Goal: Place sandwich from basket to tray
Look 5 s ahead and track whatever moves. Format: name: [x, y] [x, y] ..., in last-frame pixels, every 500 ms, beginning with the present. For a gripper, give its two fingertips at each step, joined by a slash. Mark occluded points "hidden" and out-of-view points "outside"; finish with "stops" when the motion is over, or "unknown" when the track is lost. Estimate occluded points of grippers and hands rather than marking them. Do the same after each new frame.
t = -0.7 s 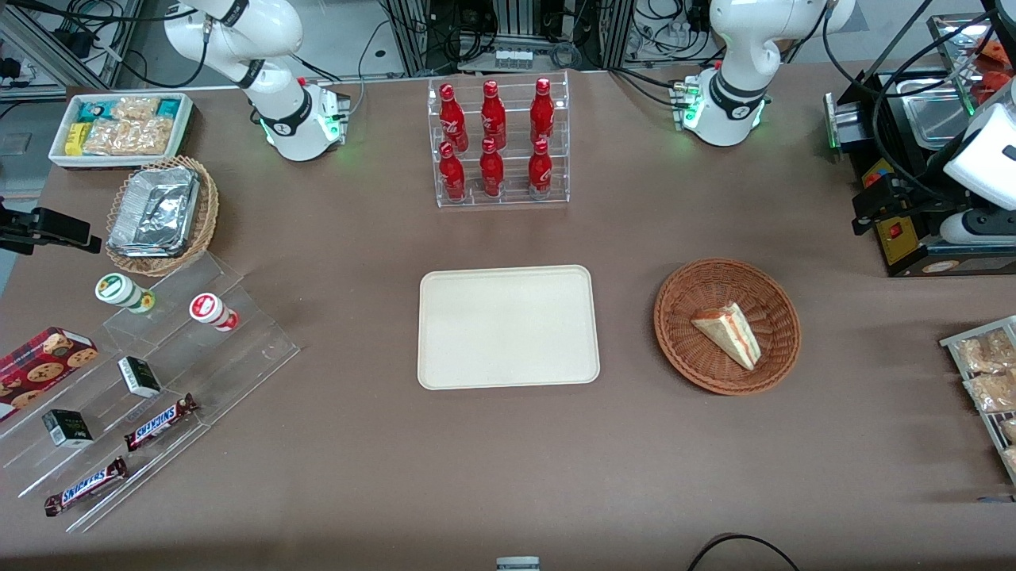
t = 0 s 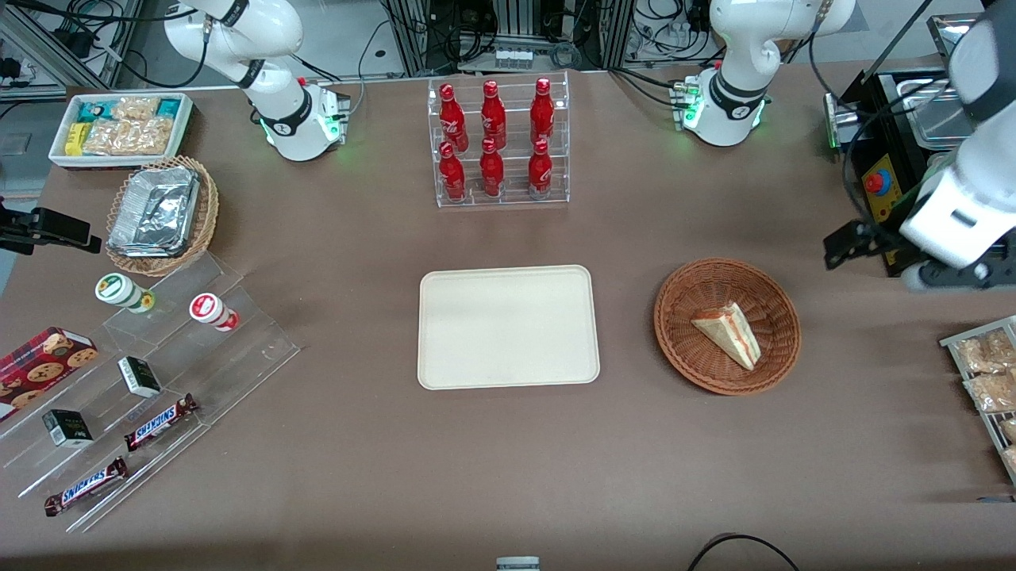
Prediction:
triangular sandwich: [729, 335] [729, 335] [729, 335] [729, 335] [729, 335] [733, 339] [700, 342] [636, 340] [571, 338] [533, 337] [521, 329]
gripper: [831, 262]/[895, 260] [770, 313]/[820, 298] [723, 316]/[763, 299] [719, 321]/[754, 299] [710, 330]/[741, 309] [720, 331]/[733, 323] [723, 329]/[731, 324] [620, 316]/[629, 313] [543, 305]/[552, 304] [521, 309]/[530, 309] [515, 303]/[523, 303]

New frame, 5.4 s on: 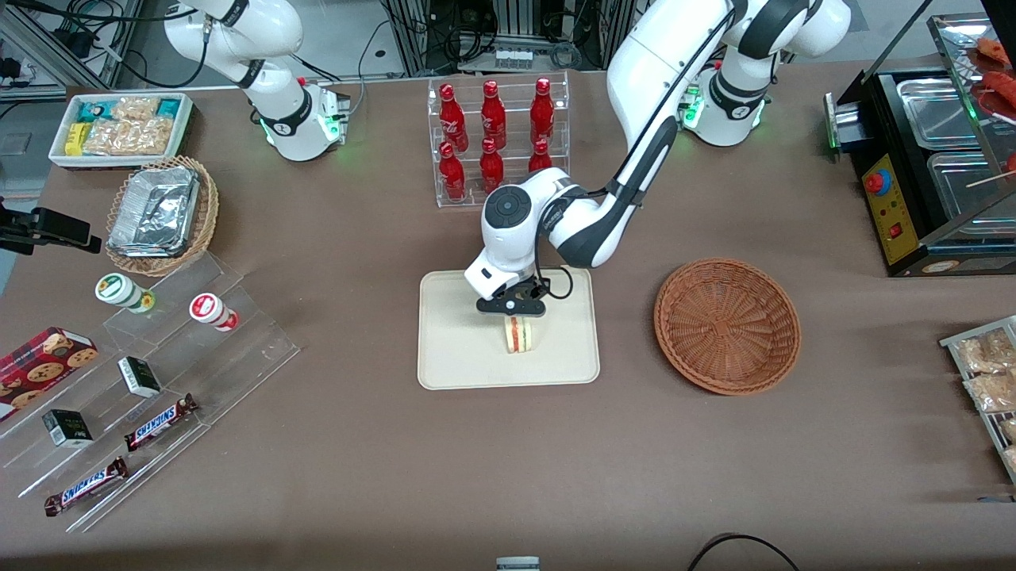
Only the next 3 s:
gripper: [511, 302]/[523, 303] [491, 300]/[533, 302] [546, 305]/[596, 294] [675, 288]/[732, 273] [788, 251]/[854, 251] [859, 222]/[929, 227] [854, 223]/[925, 230]

